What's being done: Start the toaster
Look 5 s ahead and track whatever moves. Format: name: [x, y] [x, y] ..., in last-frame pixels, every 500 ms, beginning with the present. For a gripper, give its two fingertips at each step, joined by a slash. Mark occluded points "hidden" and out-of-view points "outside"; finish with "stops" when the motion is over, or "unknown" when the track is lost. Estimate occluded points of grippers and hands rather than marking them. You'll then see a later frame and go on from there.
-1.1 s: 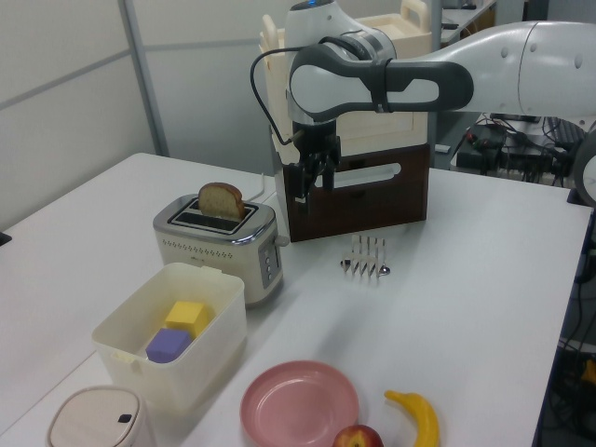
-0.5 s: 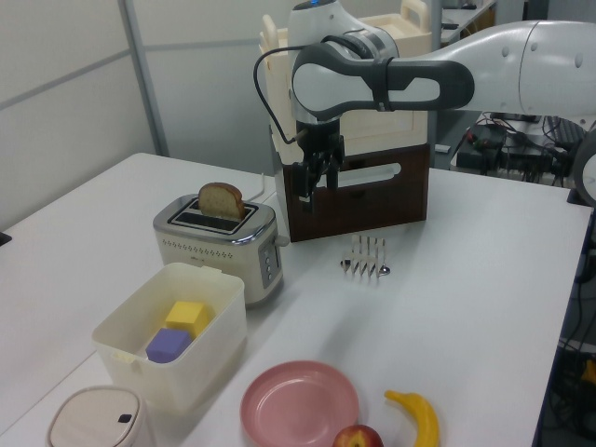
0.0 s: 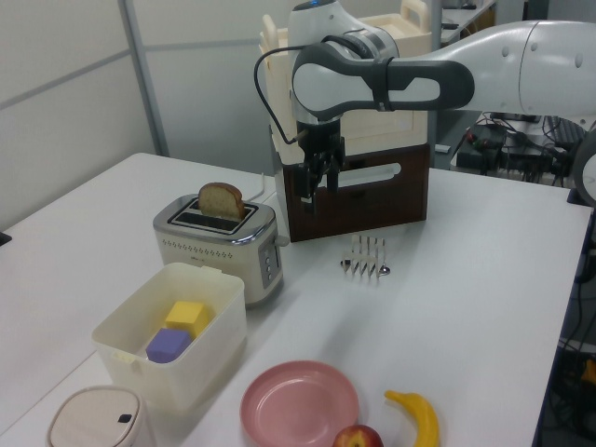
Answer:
gripper: [332, 192]/[311, 211] [326, 205]/[324, 206] [328, 208]/[328, 208] [306, 220]/[306, 220] [291, 233]/[291, 233] [295, 257]/[295, 258] [295, 280]/[295, 280] [293, 242]/[293, 242] [313, 208]/[311, 209] [329, 201]/[321, 208] [338, 183]/[316, 204]

